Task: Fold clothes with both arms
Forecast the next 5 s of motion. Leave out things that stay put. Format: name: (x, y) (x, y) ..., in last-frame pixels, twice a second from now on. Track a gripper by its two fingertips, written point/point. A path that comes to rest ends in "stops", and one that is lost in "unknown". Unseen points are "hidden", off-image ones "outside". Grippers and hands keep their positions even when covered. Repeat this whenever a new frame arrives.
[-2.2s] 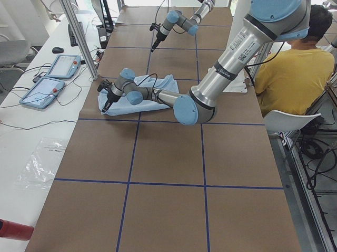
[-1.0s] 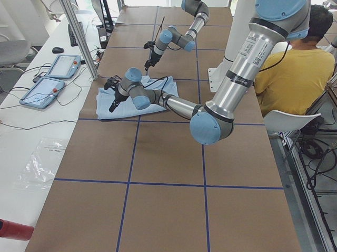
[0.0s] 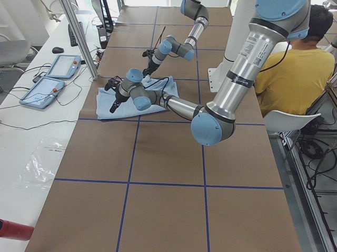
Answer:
light blue shirt: (136, 98) (136, 98) (136, 98) (142, 92) (150, 84) (154, 81) stops
robot's right gripper: (144, 78)/(149, 75) (144, 79)/(149, 76) (147, 78)/(147, 77) (154, 69)/(154, 69) (163, 60)/(163, 60) (162, 59)/(164, 57) (168, 64)/(168, 58) (179, 70)/(176, 63) (180, 73)/(178, 69) (179, 72)/(178, 71) (177, 70)/(177, 70)

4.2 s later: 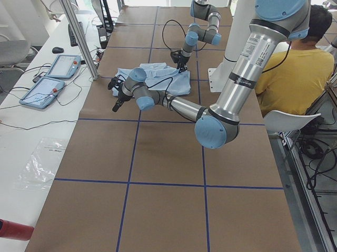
robot's left gripper: (114, 111)/(121, 101) (114, 111)/(121, 102) (114, 111)/(121, 101) (115, 110)/(121, 101) (115, 110)/(121, 101) (117, 108)/(124, 98) (140, 93)/(144, 82) (163, 91)/(165, 80) (174, 95)/(176, 84) (181, 95)/(182, 86) (183, 95)/(184, 88)
robot's right gripper: (180, 73)/(178, 70) (179, 72)/(179, 72) (176, 66)/(176, 66) (179, 60)/(179, 60) (179, 62)/(179, 61) (169, 61)/(170, 56) (164, 54)/(166, 49) (165, 49)/(167, 45) stops

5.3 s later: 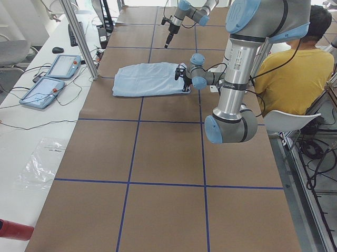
light blue shirt: (152, 80) (151, 80) (151, 80) (151, 80) (151, 80) (151, 80) (151, 79) (151, 79) (159, 79) (169, 79) (167, 81)
robot's left gripper: (183, 92)/(184, 90) (184, 92)/(184, 92) (185, 92)/(185, 92) (184, 91)/(184, 91) (184, 90)/(184, 90) (183, 90)/(183, 90) (183, 90)/(183, 90) (184, 88)/(184, 88) (190, 75)/(190, 75) (199, 64)/(199, 64) (185, 69)/(185, 69)
robot's right gripper: (166, 48)/(167, 45) (167, 50)/(169, 46) (177, 61)/(182, 57) (183, 70)/(189, 67) (185, 72)/(191, 69) (185, 75)/(191, 73) (185, 75)/(187, 74) (184, 73)/(184, 73) (188, 57)/(188, 56) (195, 46)/(195, 46) (178, 53)/(178, 53)

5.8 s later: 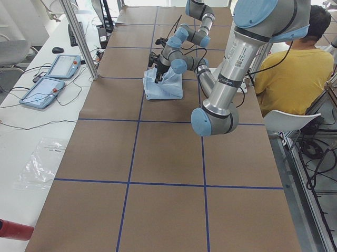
robot's left gripper: (155, 83)/(155, 83) (146, 89)/(146, 89) (143, 92)/(144, 90) (142, 92)/(144, 83) (148, 94)/(151, 85) (150, 96)/(154, 87) (142, 99)/(145, 91) (126, 102)/(130, 94) (127, 98)/(131, 90) (134, 96)/(140, 87) (139, 107)/(149, 99)
robot's right gripper: (156, 68)/(156, 68) (150, 71)/(150, 71) (145, 71)/(148, 70) (142, 70)/(148, 65) (145, 64)/(150, 59) (145, 62)/(150, 58) (145, 63)/(150, 58) (146, 63)/(151, 58) (146, 63)/(151, 58) (148, 53)/(151, 49) (148, 30)/(149, 24)

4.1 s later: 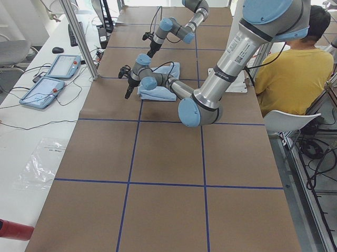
robot's left gripper: (128, 98)/(132, 89) (134, 96)/(141, 88) (139, 111)/(150, 101) (139, 138)/(148, 125) (144, 166)/(149, 149) (154, 173)/(159, 156) (159, 176)/(163, 158) (163, 179)/(168, 161) (159, 176)/(164, 158) stops
robot's right gripper: (146, 63)/(151, 58) (148, 51)/(151, 46) (149, 26)/(150, 20) (165, 8)/(163, 2) (176, 4)/outside stops

